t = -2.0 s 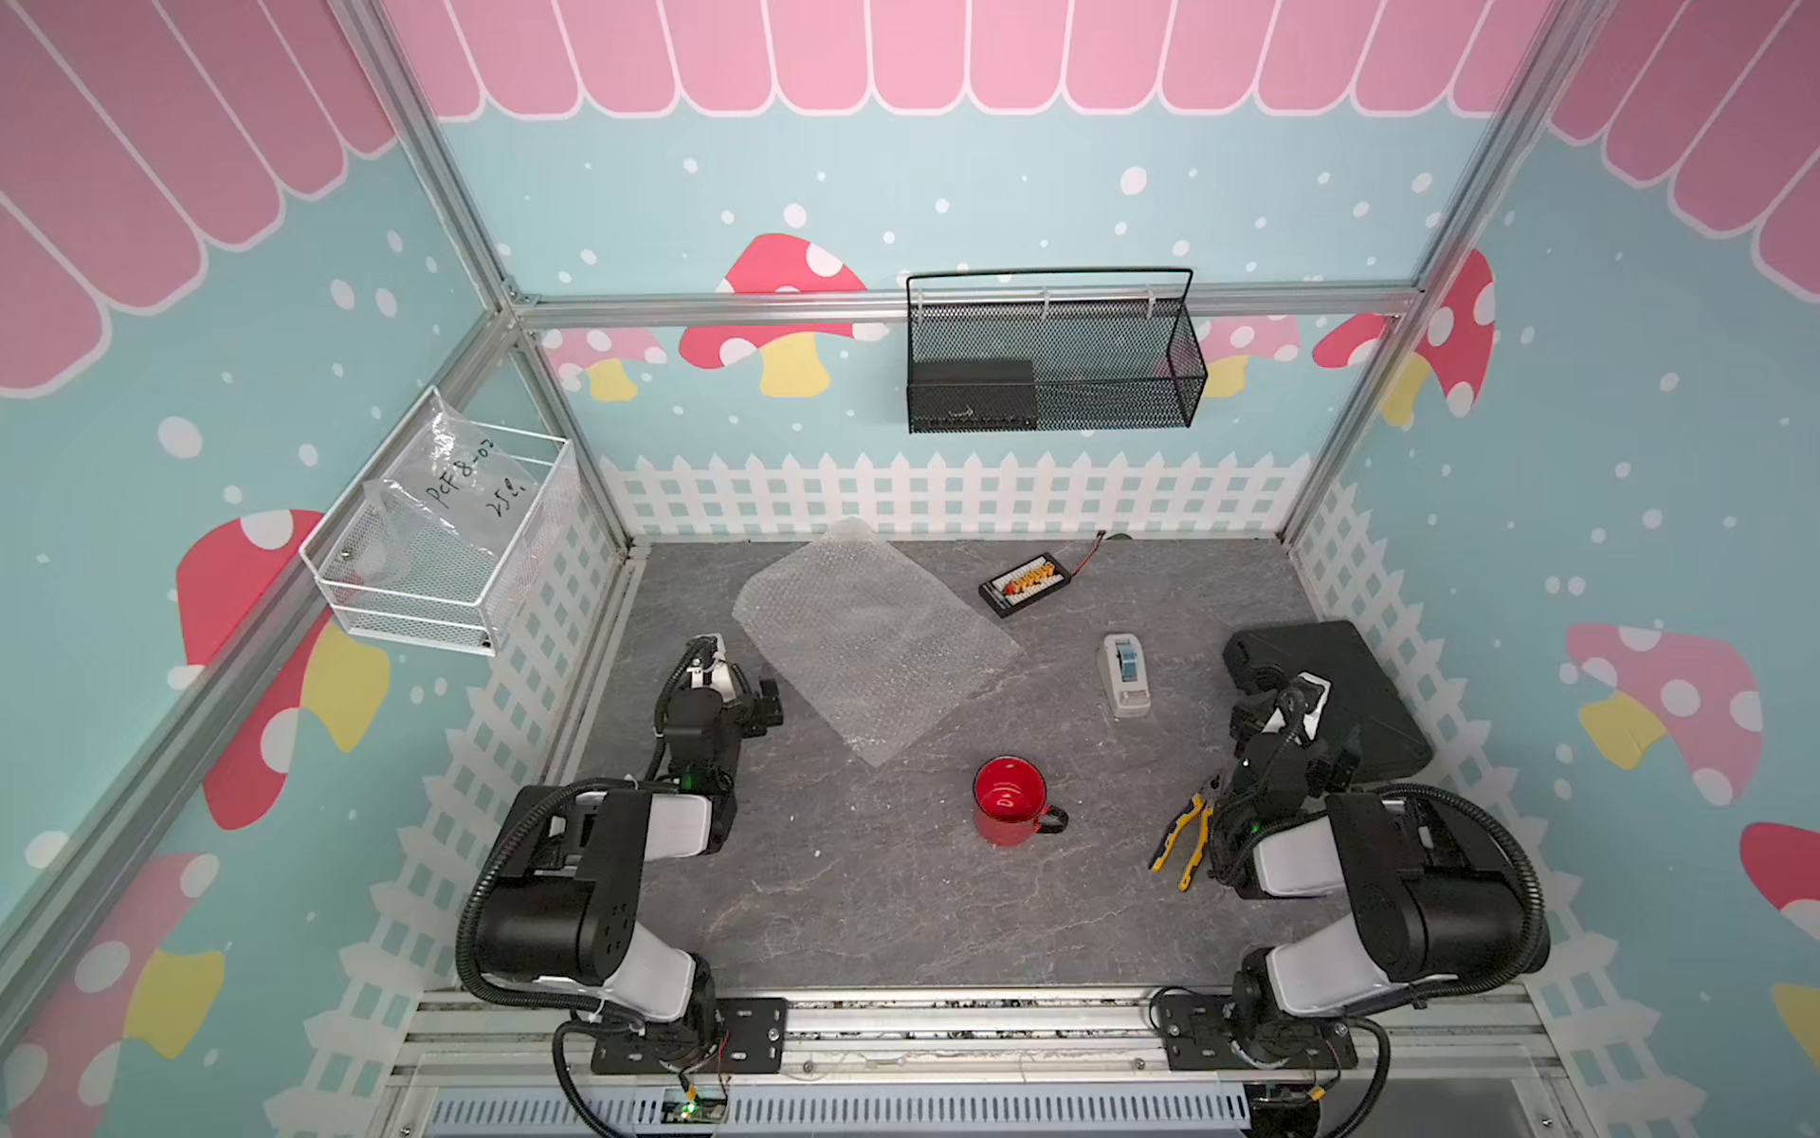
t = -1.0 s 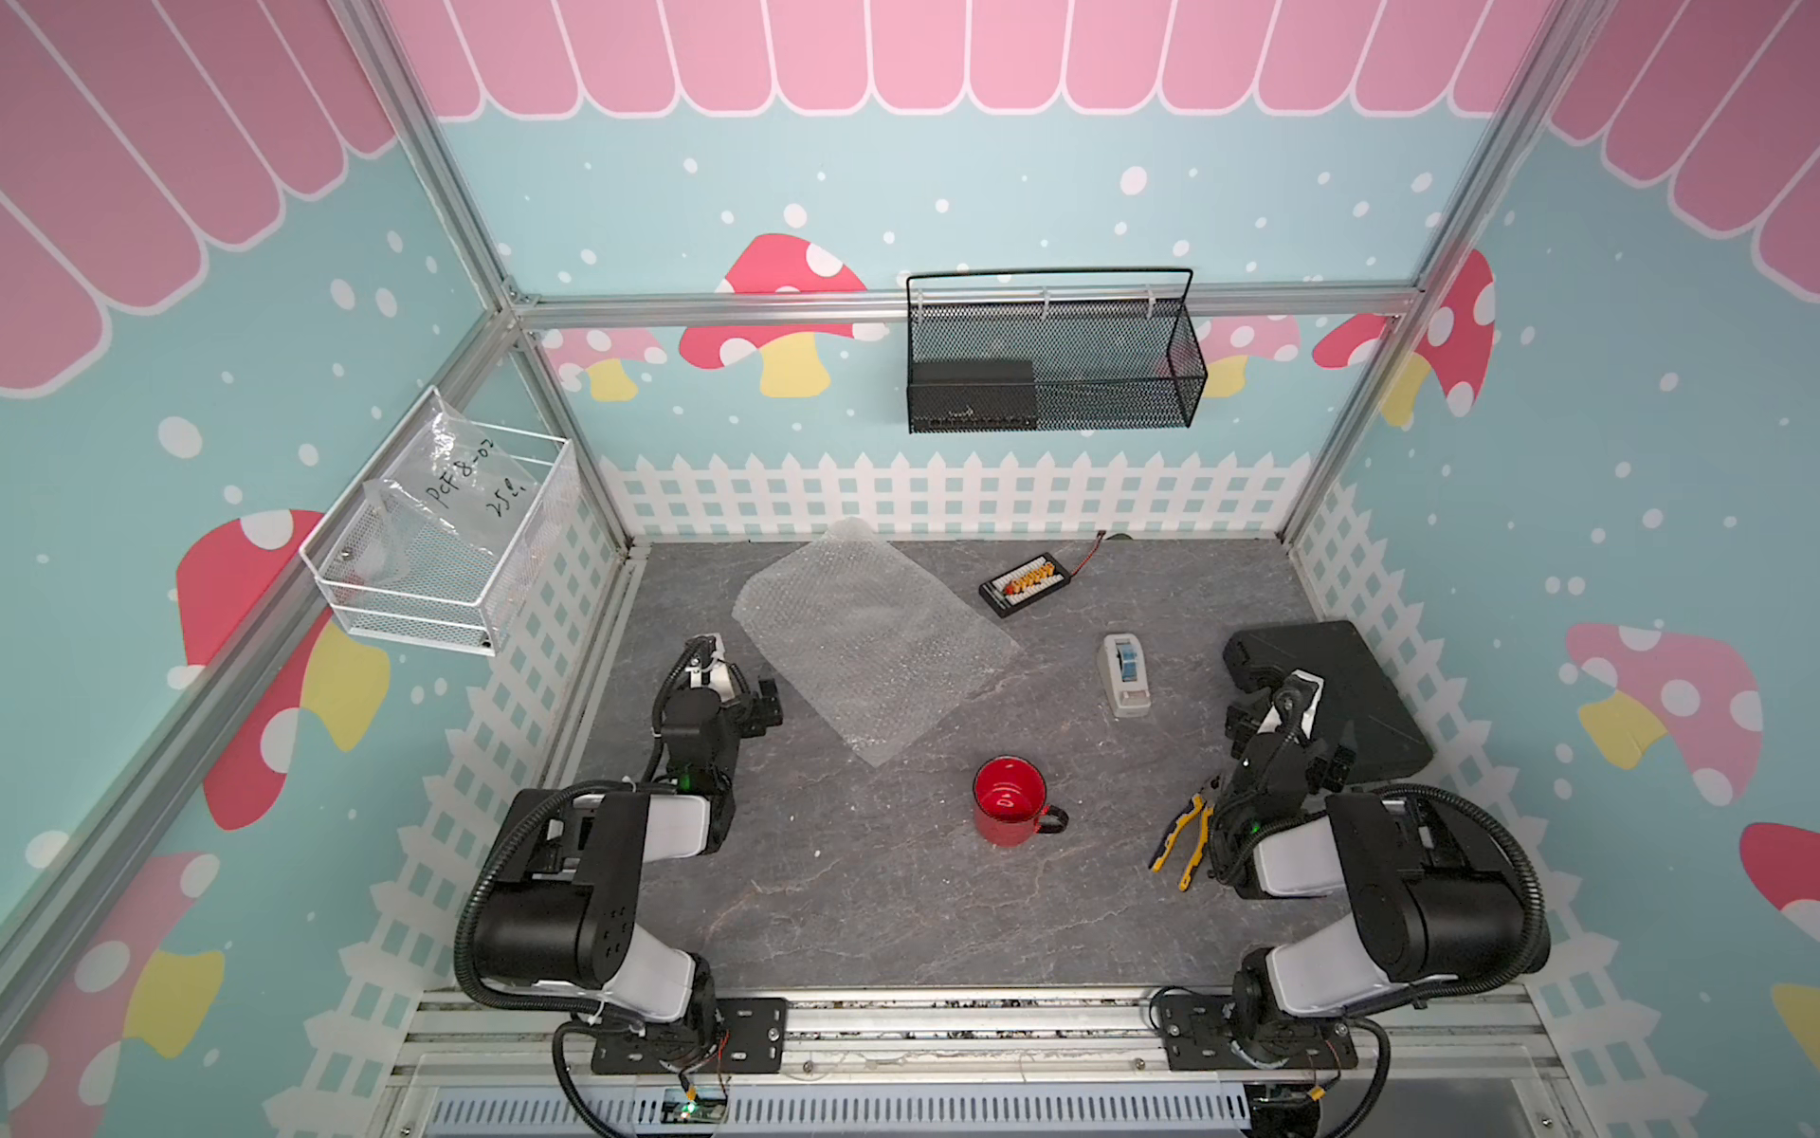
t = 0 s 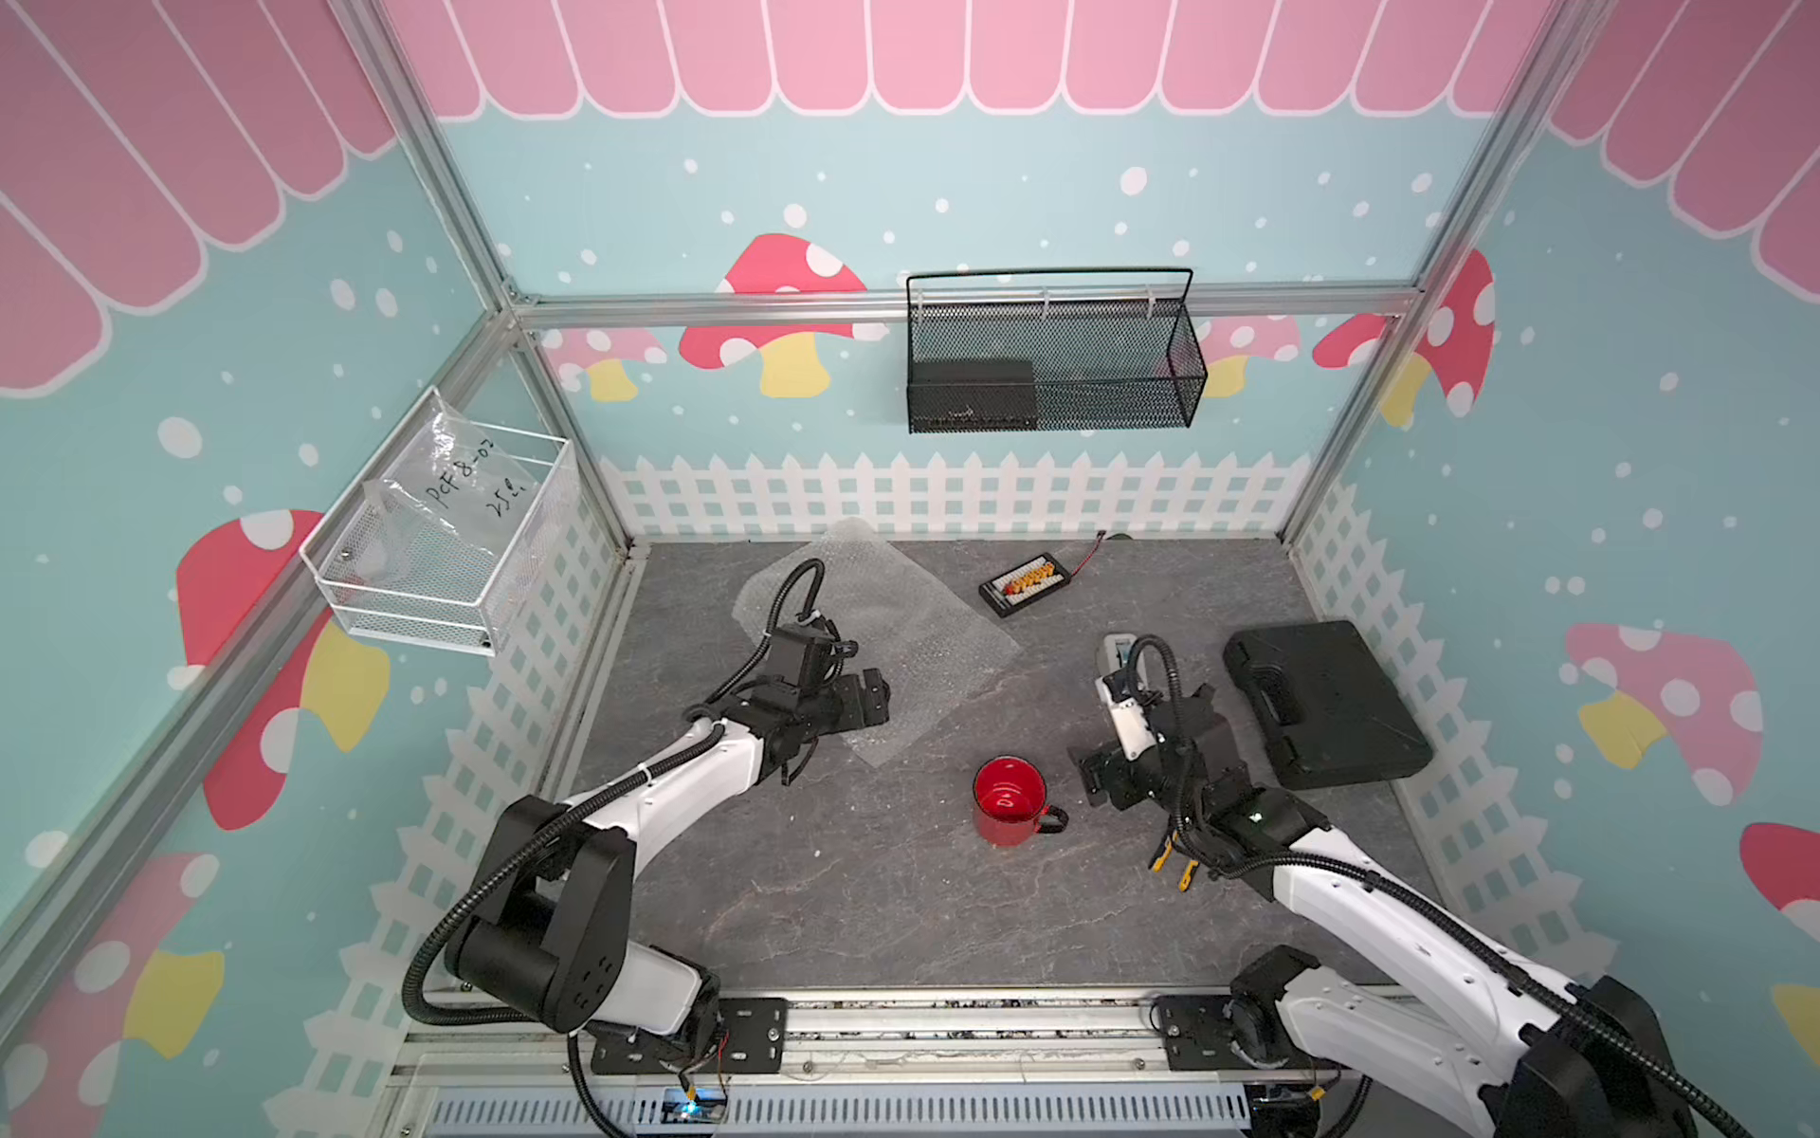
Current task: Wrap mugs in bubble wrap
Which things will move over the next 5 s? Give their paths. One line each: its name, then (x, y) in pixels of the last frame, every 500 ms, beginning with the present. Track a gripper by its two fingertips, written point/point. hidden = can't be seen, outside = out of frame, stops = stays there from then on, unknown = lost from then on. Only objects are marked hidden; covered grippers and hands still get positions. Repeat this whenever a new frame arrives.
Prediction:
red mug: (1012, 802) (1021, 808) (1024, 805) (1024, 802) (1021, 785) (1027, 757) (996, 707) (983, 711) stops
bubble wrap sheet: (873, 637) (873, 637) (873, 637) (873, 637) (873, 637) (879, 637) (962, 718) (978, 734) stops
robot's left gripper: (824, 702)/(887, 691) (829, 710)/(890, 696) (830, 710)/(891, 697) (824, 711)/(885, 695) (780, 725)/(825, 691) (815, 682)/(815, 682) (894, 767)/(894, 767) (924, 790)/(924, 790) stops
robot's right gripper: (1072, 749)/(1134, 719) (1021, 826)/(1069, 780) (1029, 834)/(1078, 799) (1022, 853)/(1056, 828) (1042, 820)/(1050, 814) (1048, 794)/(1056, 788) (1018, 727)/(1027, 722) (996, 748)/(1005, 744) (993, 747)/(1002, 744) (995, 751)/(1004, 748) (1006, 743)/(1016, 738)

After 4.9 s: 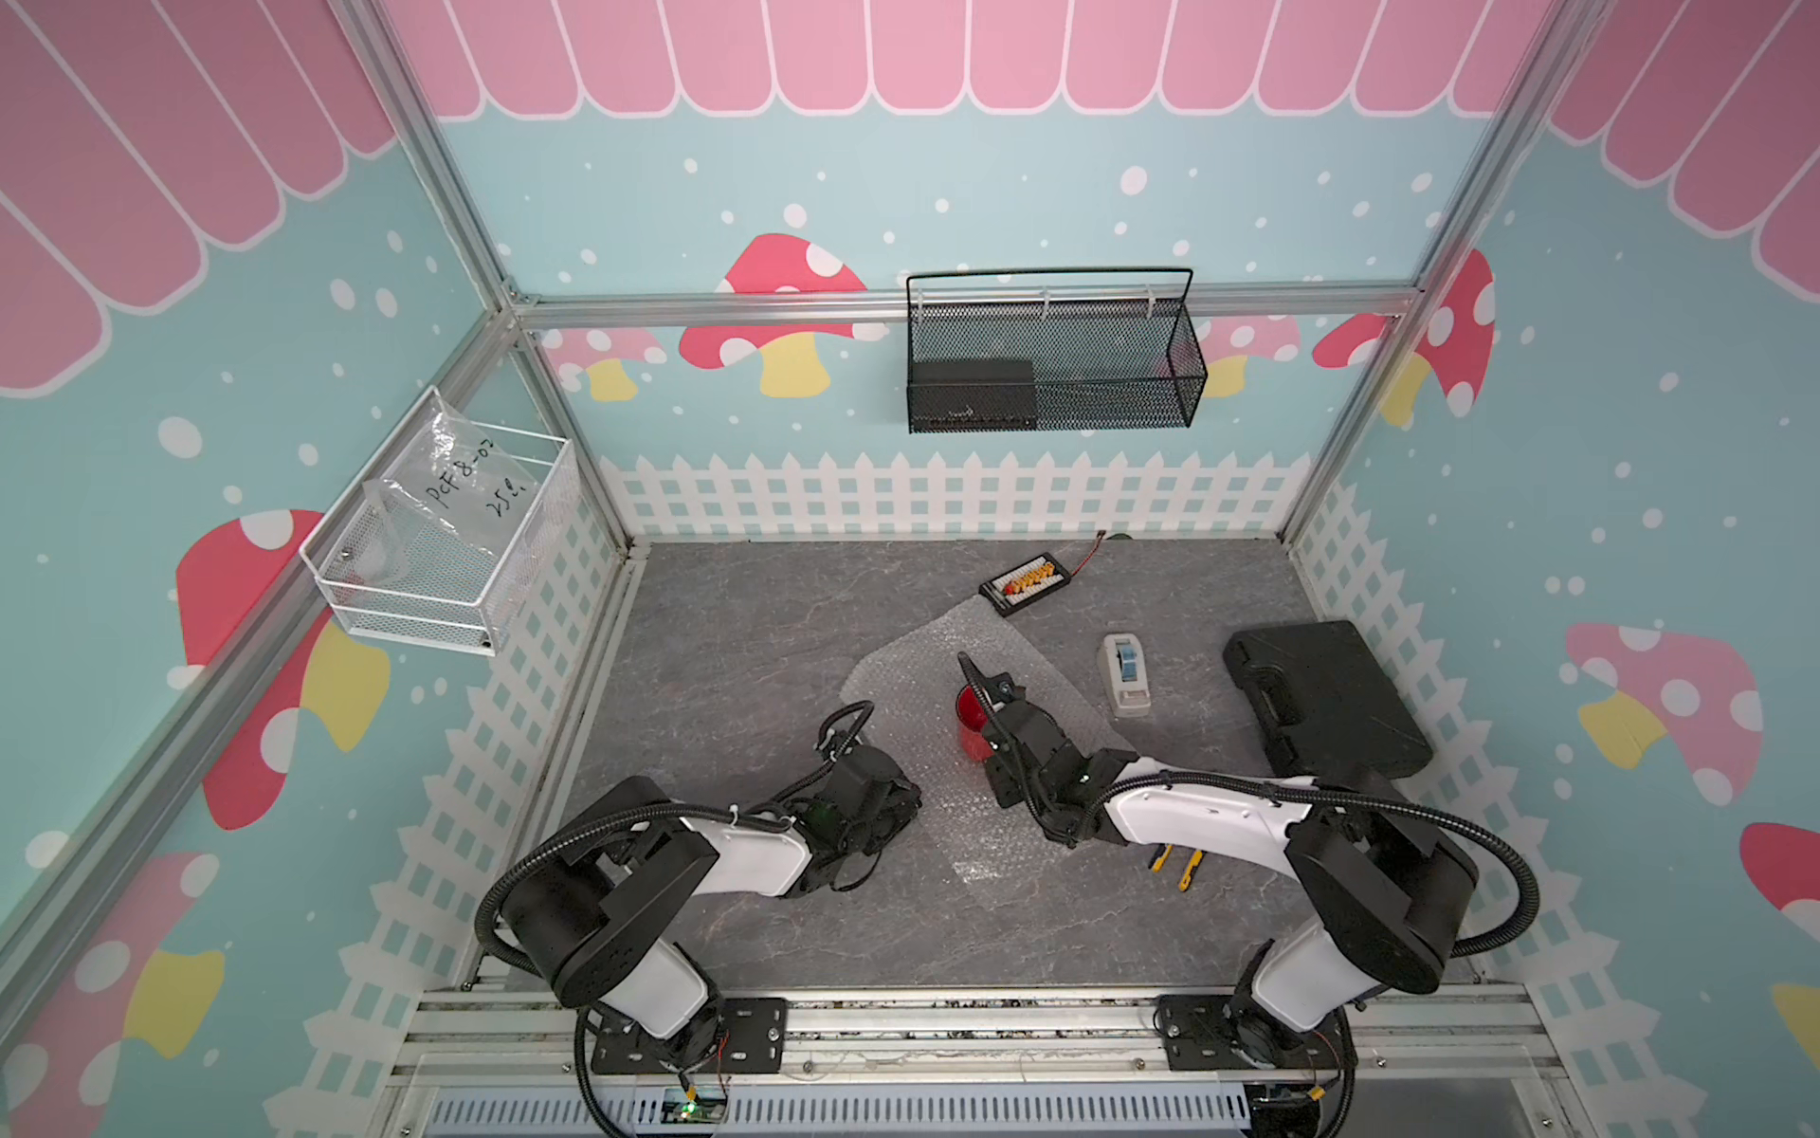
bubble wrap sheet: (978, 734) (978, 734) (981, 740) (995, 745) (995, 745) (995, 743) (999, 725) (1001, 706) stops
robot's left gripper: (916, 793)/(917, 793) (916, 793)/(916, 793) (909, 788)/(910, 788) (909, 768)/(910, 768) (911, 772)/(911, 772) (911, 772)/(912, 772) (875, 755)/(907, 733) (889, 744)/(935, 733) (925, 727)/(979, 715) (940, 717)/(991, 705) (914, 716)/(971, 698)
robot's right gripper: (1003, 749)/(1014, 744) (1006, 748)/(1014, 742) (1016, 743)/(1055, 712) (978, 879)/(1011, 824) (948, 900)/(969, 844) (951, 904)/(962, 858) (987, 780)/(988, 779) (1016, 691)/(1018, 690) (1024, 683)/(1025, 682) (1021, 691)/(1037, 682) (1009, 704)/(1031, 692)

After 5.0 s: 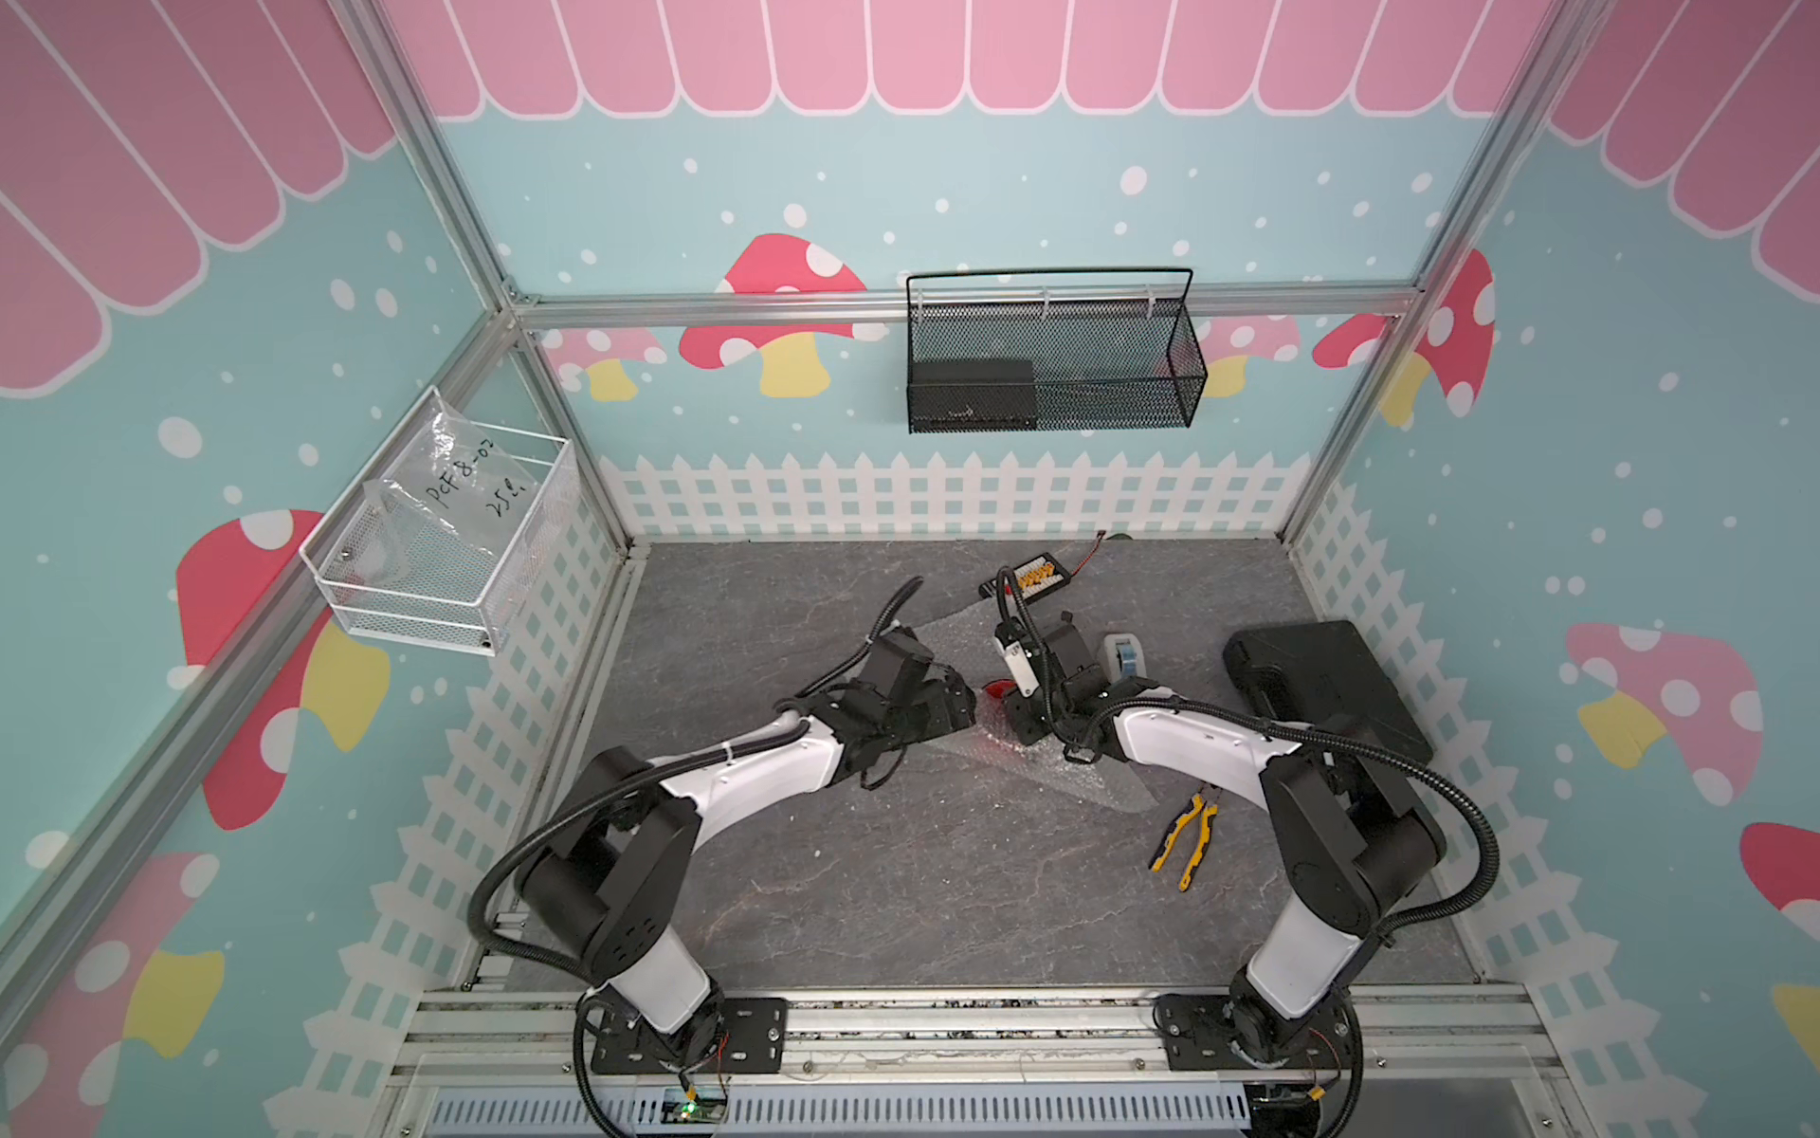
bubble wrap sheet: (1001, 703) (1001, 703) (1003, 703) (1022, 712) (1036, 715) (1046, 717) (1046, 719) (1044, 728) stops
robot's left gripper: (914, 716)/(971, 698) (833, 706)/(868, 668) (874, 660)/(880, 651) (958, 643)/(961, 640) (1009, 681)/(1011, 679) (1015, 714)/(1019, 714) (1020, 724)/(1027, 726) (985, 682)/(1028, 688) (932, 743)/(973, 726) (981, 720)/(1017, 708) (977, 718)/(1007, 713)
robot's right gripper: (1009, 704)/(1031, 692) (1009, 704)/(1029, 692) (1008, 704)/(1027, 693) (1007, 702)/(1025, 692) (1010, 700)/(1029, 691) (1026, 675)/(1066, 665) (1020, 684)/(1061, 675) (1020, 704)/(1049, 695) stops

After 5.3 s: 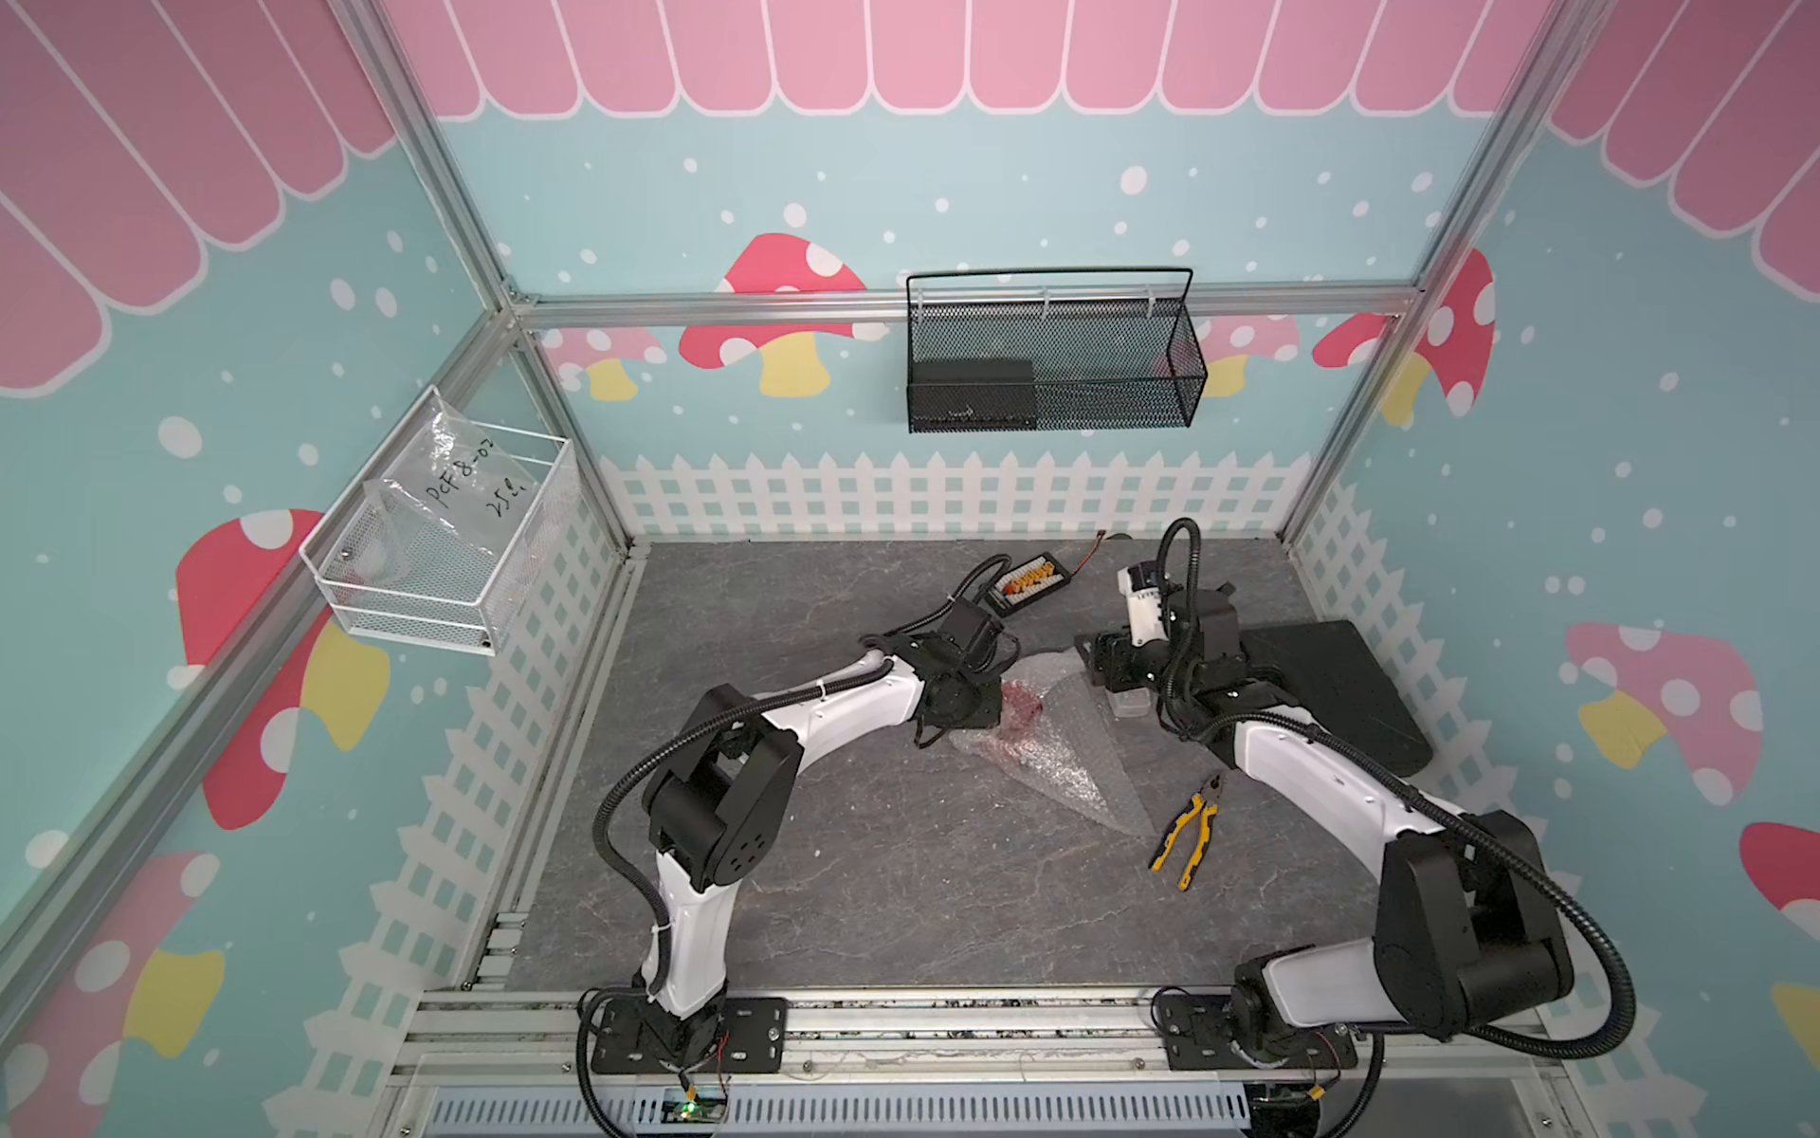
red mug: (1004, 720) (987, 721) stops
bubble wrap sheet: (1049, 734) (1032, 740) (1012, 748) stops
robot's left gripper: (973, 713)/(990, 713) (962, 712)/(975, 715) (935, 713)/(947, 717) (930, 714)/(940, 718) (930, 714)/(938, 718) (929, 717)/(937, 718) (929, 720)/(937, 720) (935, 719)/(949, 718) (912, 691)/(953, 673) (937, 715)/(979, 696) (935, 721)/(960, 713)
robot's right gripper: (1076, 640)/(1119, 632) (1084, 651)/(1126, 644) (1090, 715)/(1121, 679) (1065, 706)/(1084, 669) (1062, 688)/(1062, 687) (1001, 678)/(1001, 677) (970, 694)/(970, 693) (966, 717)/(966, 717) (971, 720)/(972, 720) (967, 719)/(968, 719) (978, 711)/(1000, 699)

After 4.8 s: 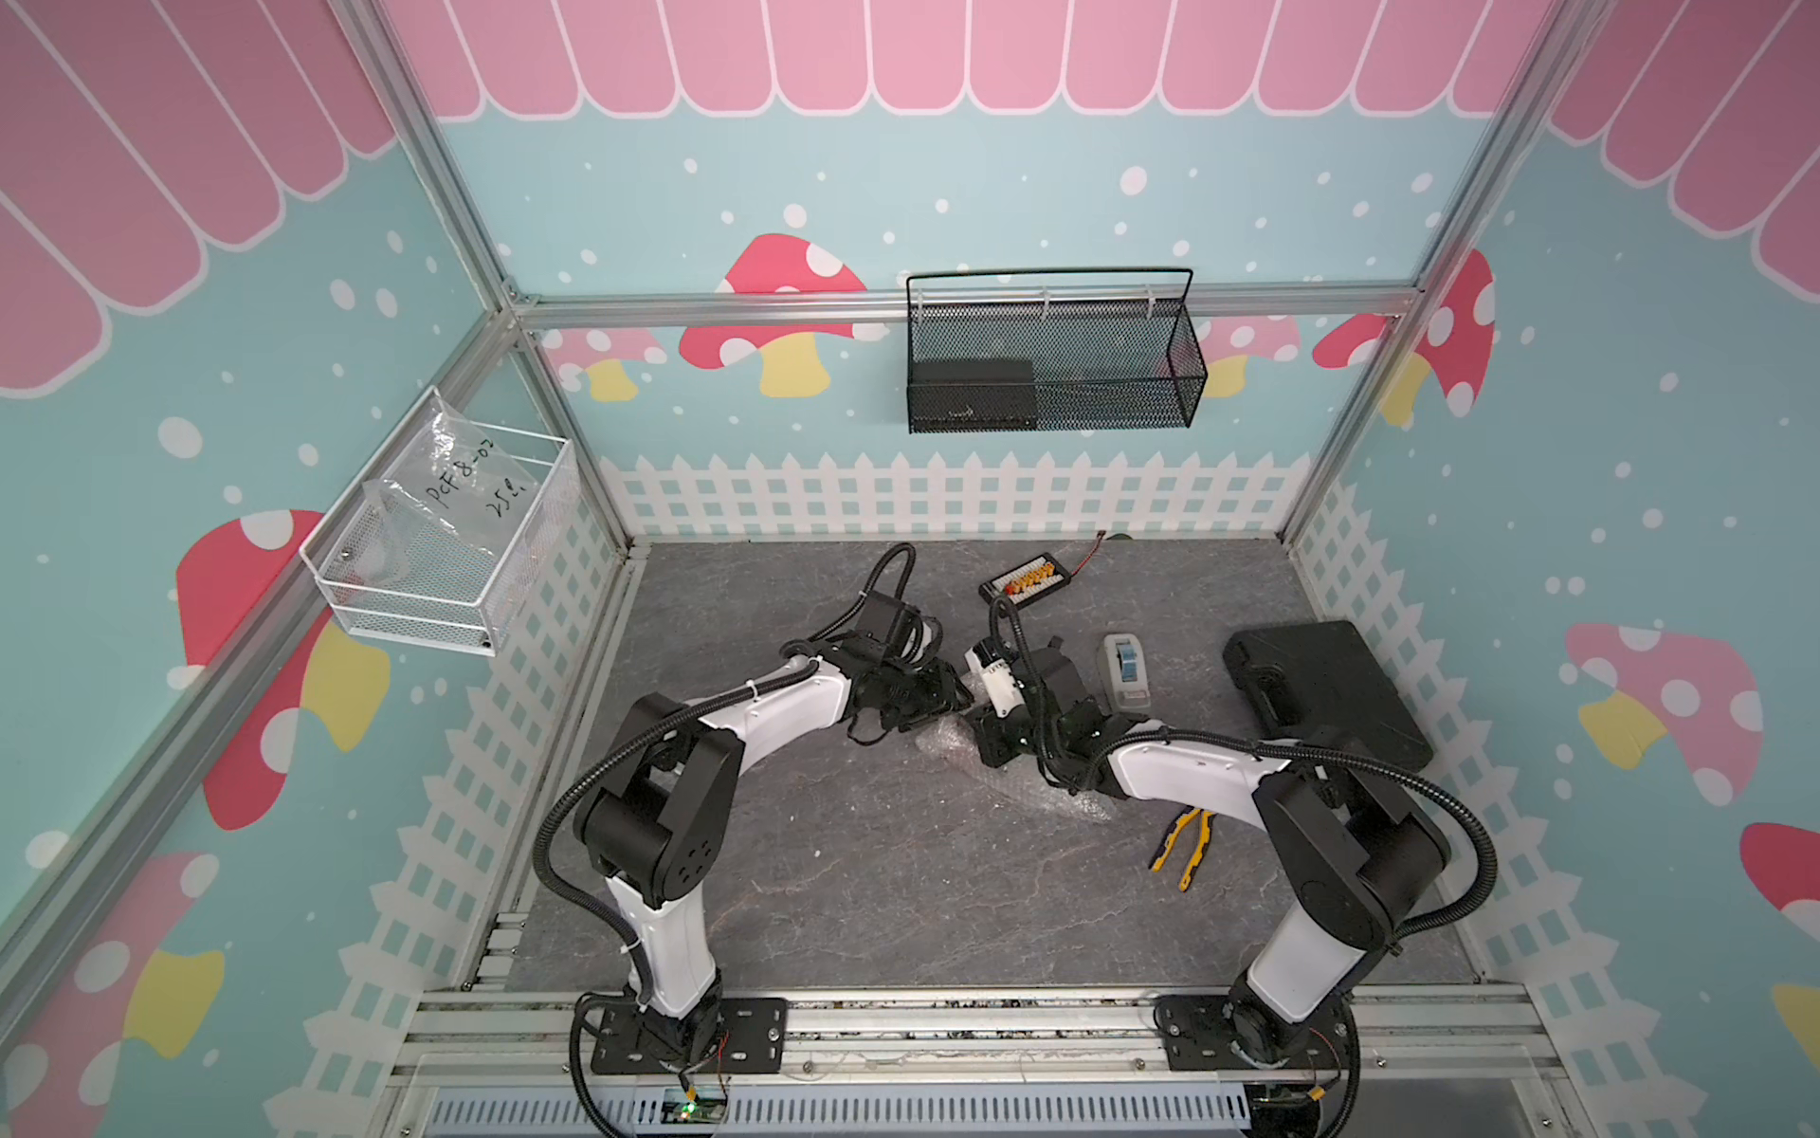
bubble wrap sheet: (1007, 740) (1007, 740) (1004, 740) (1000, 740) (989, 734) (973, 725) stops
robot's right gripper: (967, 719)/(970, 717) (1057, 701)/(1108, 691) (1086, 791)/(1137, 796) (1065, 794)/(1077, 795) (1025, 706)/(1027, 706) (967, 711)/(968, 711) (970, 712)/(971, 712) (973, 713)/(974, 713) (962, 712)/(979, 703) (1081, 659)/(1113, 656) (1005, 702)/(1032, 698)

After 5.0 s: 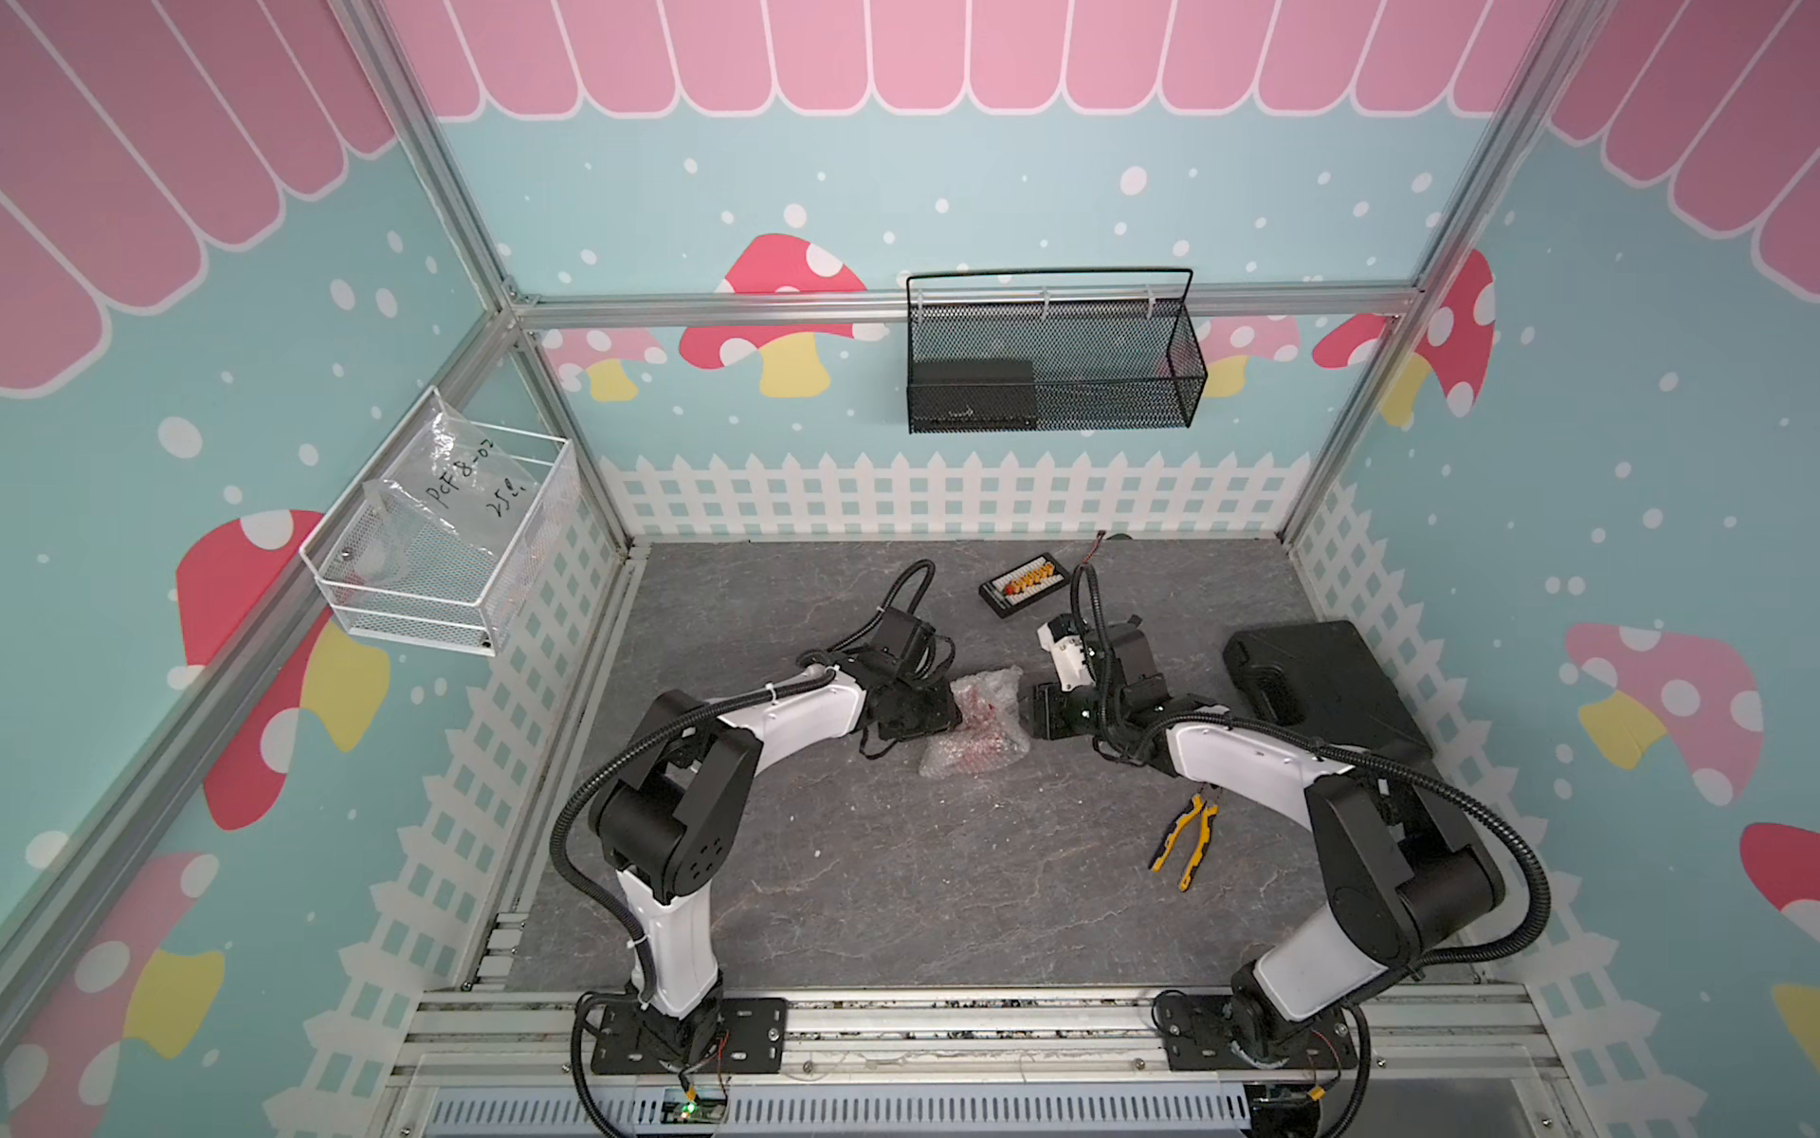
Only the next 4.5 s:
robot's right gripper: (1008, 705)/(1035, 701) (976, 716)/(1007, 708) (977, 720)/(1007, 710) (985, 689)/(1023, 678) (1039, 690)/(1071, 688) (992, 720)/(1023, 715) (977, 707)/(1008, 700) stops

